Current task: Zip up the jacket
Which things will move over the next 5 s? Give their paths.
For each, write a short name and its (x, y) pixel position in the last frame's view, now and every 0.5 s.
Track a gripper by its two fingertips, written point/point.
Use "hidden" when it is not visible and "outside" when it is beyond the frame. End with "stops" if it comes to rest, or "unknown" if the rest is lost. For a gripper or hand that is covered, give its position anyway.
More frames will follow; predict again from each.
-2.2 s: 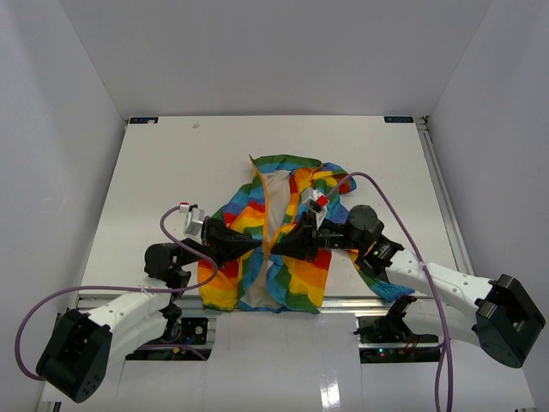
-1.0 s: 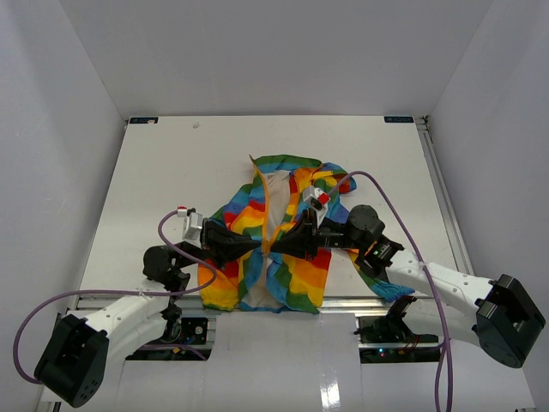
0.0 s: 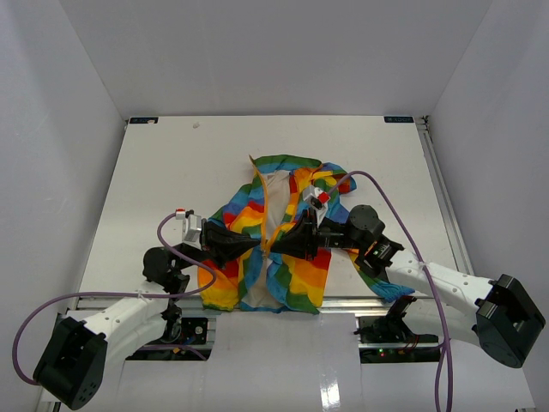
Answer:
robot's right gripper: (270, 247)/(270, 247) (270, 247)/(270, 247) (270, 245)/(270, 245) (270, 242)/(270, 242) (271, 241)/(271, 241) (271, 239)/(271, 239) (274, 236)/(274, 236) (274, 231)/(274, 231) stops

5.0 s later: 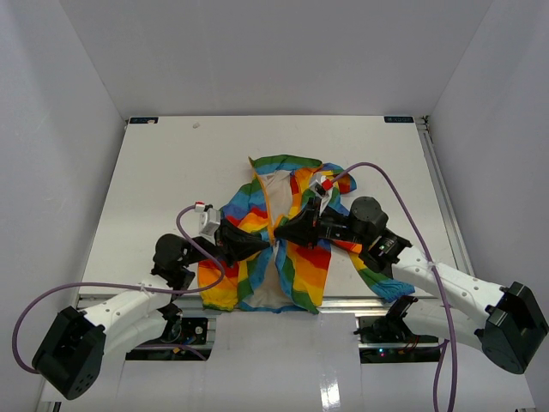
robot's left gripper: (269, 242)/(269, 242) (272, 237)/(272, 237) (274, 237)/(274, 237) (277, 234)/(277, 234) (280, 231)/(280, 231) (282, 234)/(282, 234) (283, 242)/(283, 242) (282, 247)/(282, 247) stops
robot's right gripper: (273, 231)/(273, 231) (278, 228)/(278, 228) (280, 225)/(280, 225) (282, 221)/(282, 221) (283, 217)/(283, 217) (283, 219)/(284, 218) (292, 222)/(298, 217) (314, 212)/(326, 205) (294, 265)/(303, 247) (291, 271)/(298, 255) (285, 268)/(291, 254)

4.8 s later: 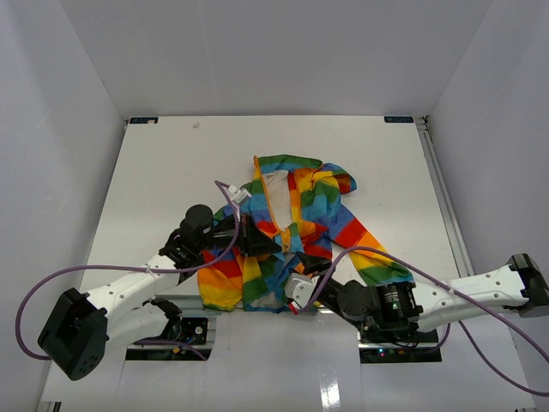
robot's right gripper: (288, 268)/(294, 253) (285, 264)/(290, 251) (285, 259)/(290, 247) (283, 258)/(288, 247) (284, 254)/(288, 246) (287, 249)/(288, 247) (288, 248)/(288, 248) (289, 247)/(289, 247) (290, 244)/(290, 244) (289, 230)/(289, 230) (290, 220)/(290, 220)

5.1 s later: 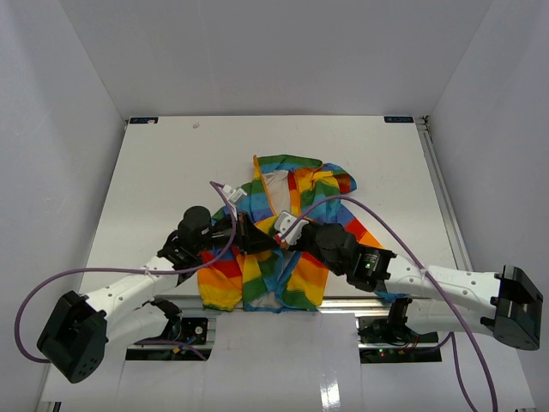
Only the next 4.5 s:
rainbow striped jacket: (290, 239) (291, 239) (292, 239) (300, 237) (306, 233) (299, 226) (306, 215) stops
robot's left gripper: (279, 244)/(279, 244) (273, 244)/(273, 244) (268, 242)/(268, 242) (265, 236)/(265, 236) (255, 229)/(255, 229) (231, 194)/(231, 194) (224, 193)/(224, 193) (221, 208)/(234, 206) (228, 185)/(252, 187) (241, 192)/(263, 201)
robot's right gripper: (291, 218)/(291, 218) (296, 213)/(296, 213) (310, 205)/(310, 205) (331, 187)/(331, 187) (337, 173)/(337, 173) (359, 157)/(359, 157) (369, 136)/(369, 136) (347, 126)/(356, 124) (325, 144)/(351, 142) (327, 192)/(353, 189)

